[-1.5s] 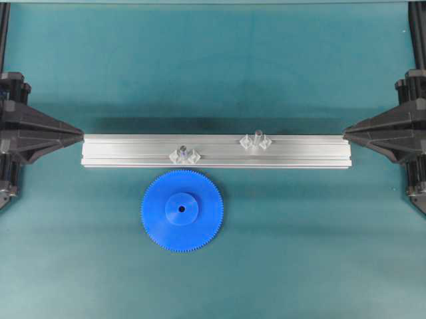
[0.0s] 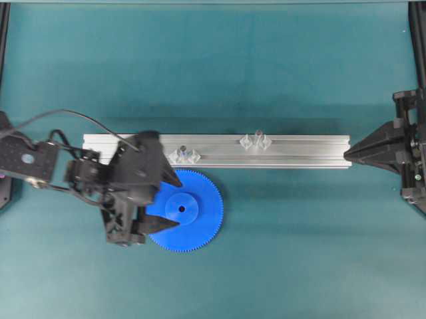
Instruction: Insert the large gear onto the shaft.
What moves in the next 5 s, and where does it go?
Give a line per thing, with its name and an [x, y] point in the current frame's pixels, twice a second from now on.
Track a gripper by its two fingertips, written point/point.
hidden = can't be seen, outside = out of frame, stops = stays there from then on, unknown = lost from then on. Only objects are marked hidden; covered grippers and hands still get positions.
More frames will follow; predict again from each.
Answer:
large blue gear: [182, 211] [182, 211] [182, 211] [182, 211] [182, 211] [182, 211] [202, 208] [236, 180] [256, 150] [259, 138] [260, 133]
robot's left gripper: [181, 180]/[176, 227] [188, 189]/[184, 233] [190, 189]/[186, 232] [191, 189]/[188, 231] [192, 189]/[189, 230] [192, 193]/[189, 228] [211, 191]/[204, 227] [240, 162]/[233, 201] [266, 131]/[257, 170] [272, 124]/[264, 161] [271, 107]/[265, 145]
robot's right gripper: [347, 159]/[347, 153] [348, 159]/[348, 153] [350, 158]/[350, 152] [352, 158]/[351, 152] [352, 159]/[352, 153] [352, 158]/[352, 152] [354, 157]/[353, 151] [356, 156]/[355, 150] [358, 156]/[357, 149] stops

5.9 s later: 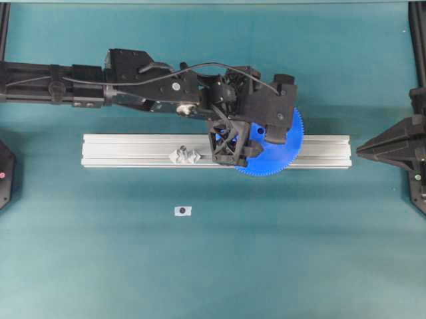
robot's left gripper: [269, 111]/[263, 148] [266, 112]/[260, 149] [262, 111]/[255, 153] [254, 116]/[249, 158] [253, 119]/[247, 161] [263, 116]/[256, 159] [267, 109]/[261, 152] [276, 114]/[270, 157] [292, 103]/[286, 149] [266, 119]/[264, 134] [264, 127]/[263, 130]

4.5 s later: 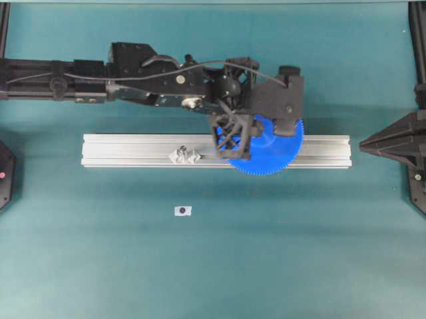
robot's left gripper: [266, 118]/[264, 135] [264, 127]/[263, 130] [251, 120]/[250, 123] [212, 112]/[212, 115] [193, 120]/[193, 124] [179, 125]/[179, 128] [175, 131]/[175, 134] [176, 132]/[176, 136] [176, 134]/[176, 137] [177, 137]/[177, 140] [178, 139]/[178, 142]
robot's right gripper: [363, 149]/[363, 143] [363, 149]/[363, 143] [364, 149]/[363, 143] [367, 145]/[367, 138] [367, 141]/[367, 135] [368, 140]/[368, 134] [367, 142]/[367, 136] stops

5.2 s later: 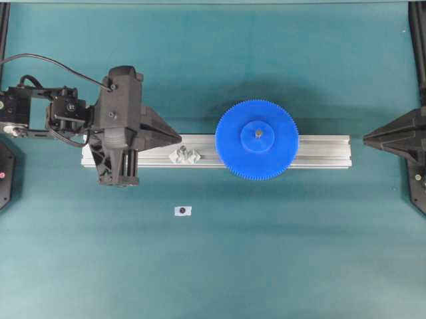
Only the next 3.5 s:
robot's left gripper: [179, 139]/[178, 142] [183, 137]/[182, 141] [183, 137]/[183, 140] [183, 137]/[183, 140] [182, 138]/[182, 141] [181, 141]/[181, 144] [181, 144]/[181, 147] [183, 146]/[183, 150]

